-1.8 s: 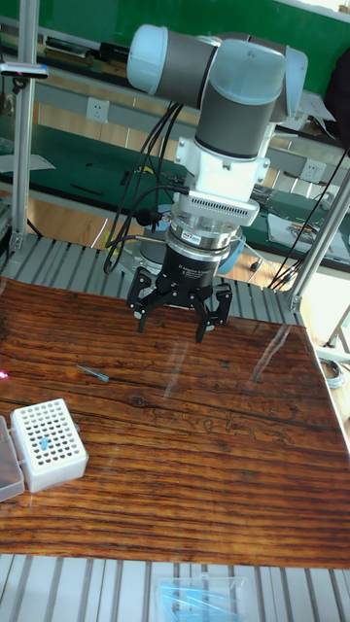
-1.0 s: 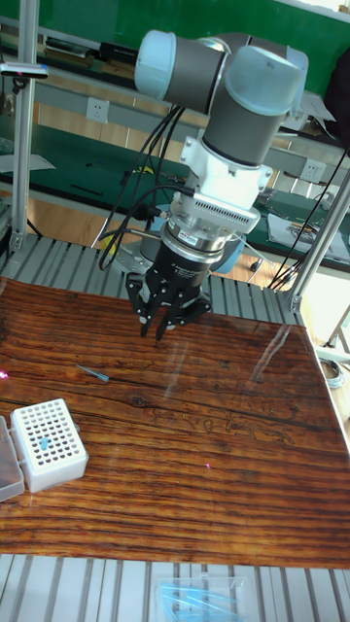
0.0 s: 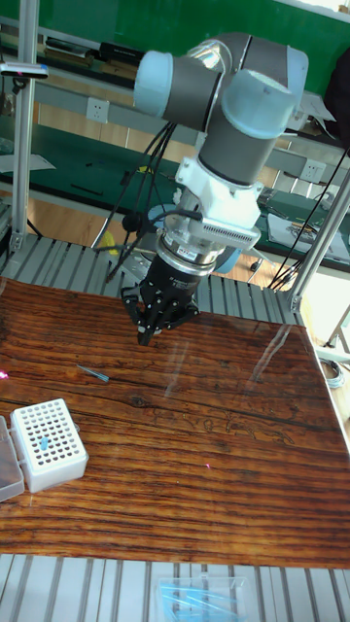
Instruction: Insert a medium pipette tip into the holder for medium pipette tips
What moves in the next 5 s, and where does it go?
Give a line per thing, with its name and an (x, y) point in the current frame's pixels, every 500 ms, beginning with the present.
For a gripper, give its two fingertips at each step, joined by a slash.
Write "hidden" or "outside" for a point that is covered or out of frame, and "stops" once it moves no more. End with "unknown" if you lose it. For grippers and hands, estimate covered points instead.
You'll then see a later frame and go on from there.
black two-finger gripper: (141, 344)/(145, 345) (131, 334)/(135, 334) (123, 329)/(127, 329) (117, 326)/(121, 326) (112, 324)/(114, 323) (110, 319)/(113, 318) (109, 316)/(112, 315) (114, 320)/(116, 319) (111, 318)/(114, 316) (109, 315)/(111, 313) (104, 336)/(106, 332)

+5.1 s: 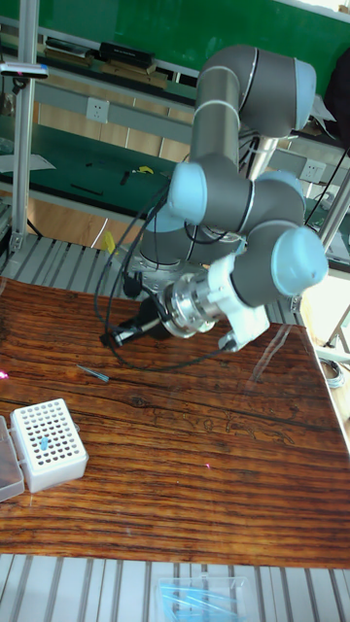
black two-finger gripper: (102, 341)/(103, 337) (97, 355)/(98, 351) (99, 359)/(100, 355) (99, 357)/(101, 353) (99, 357)/(101, 353) (96, 368)/(97, 364) (93, 374)/(94, 370) (91, 373)/(93, 369) (93, 371)/(95, 367) (97, 371)/(98, 366) (98, 374)/(101, 369)

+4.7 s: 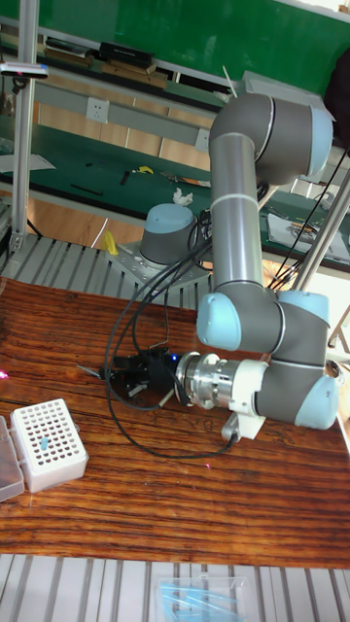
black two-finger gripper: (100, 374)/(102, 369) (98, 374)/(100, 369) (96, 375)/(98, 370) (96, 377)/(99, 369) (97, 380)/(101, 370) (97, 384)/(102, 370) (97, 383)/(102, 369) (98, 381)/(103, 367) stops

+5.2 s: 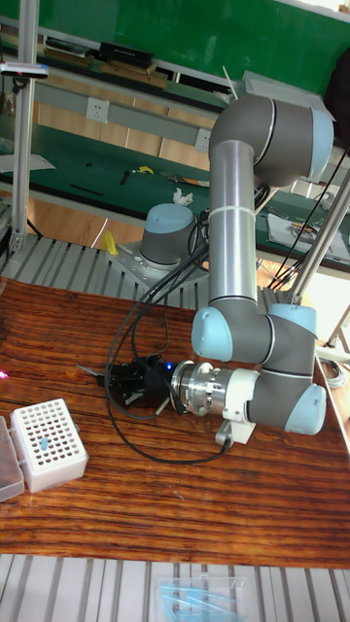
blue pipette tip: (94, 373) (94, 373) (94, 373) (94, 373) (95, 372) (115, 365) (130, 360) (134, 355) (129, 356) (128, 348) (125, 339)
black two-finger gripper: (97, 380)/(102, 366) (97, 379)/(101, 367) (97, 377)/(100, 370) (98, 376)/(100, 371) (98, 376)/(100, 371) (118, 368)/(119, 363) (133, 363)/(135, 359) (137, 358)/(139, 353) (133, 359)/(134, 354) (132, 351)/(133, 346) (129, 342)/(131, 337)

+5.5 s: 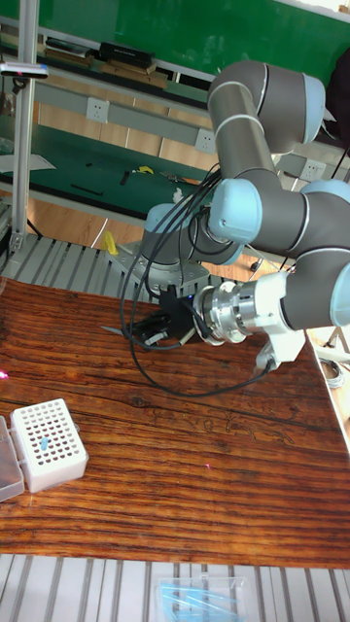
blue pipette tip: (119, 332) (121, 334) (120, 337) (128, 344) (147, 348) (160, 357) (173, 366) (170, 381) (167, 397) (160, 400) (145, 400)
black two-finger gripper: (123, 334)/(125, 330) (125, 336)/(127, 332) (124, 339)/(126, 335) (131, 344)/(134, 341) (151, 347)/(155, 345) (163, 356)/(168, 355) (175, 365)/(181, 364) (170, 378)/(178, 378) (166, 394)/(175, 394) (158, 396)/(167, 397) (143, 396)/(152, 396)

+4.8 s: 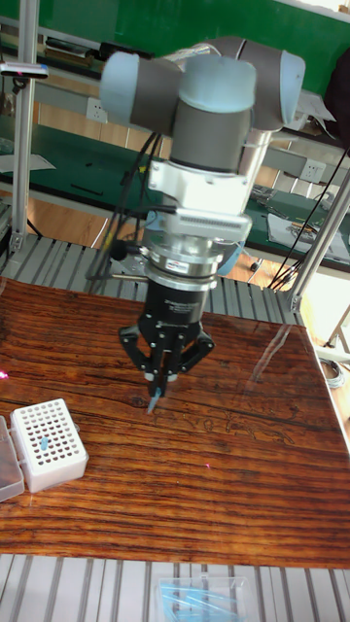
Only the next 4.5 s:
blue pipette tip: (155, 400) (131, 400) (107, 400) (90, 401) (86, 403) (81, 404) (72, 406) (65, 409) (62, 415) (59, 422)
black two-finger gripper: (153, 396)/(161, 396) (128, 396)/(138, 396) (104, 396)/(114, 396) (87, 396)/(98, 397) (82, 398)/(93, 398) (77, 400)/(88, 400) (68, 401)/(79, 401) (60, 404)/(71, 404) (57, 410)/(68, 410) (55, 417)/(65, 416)

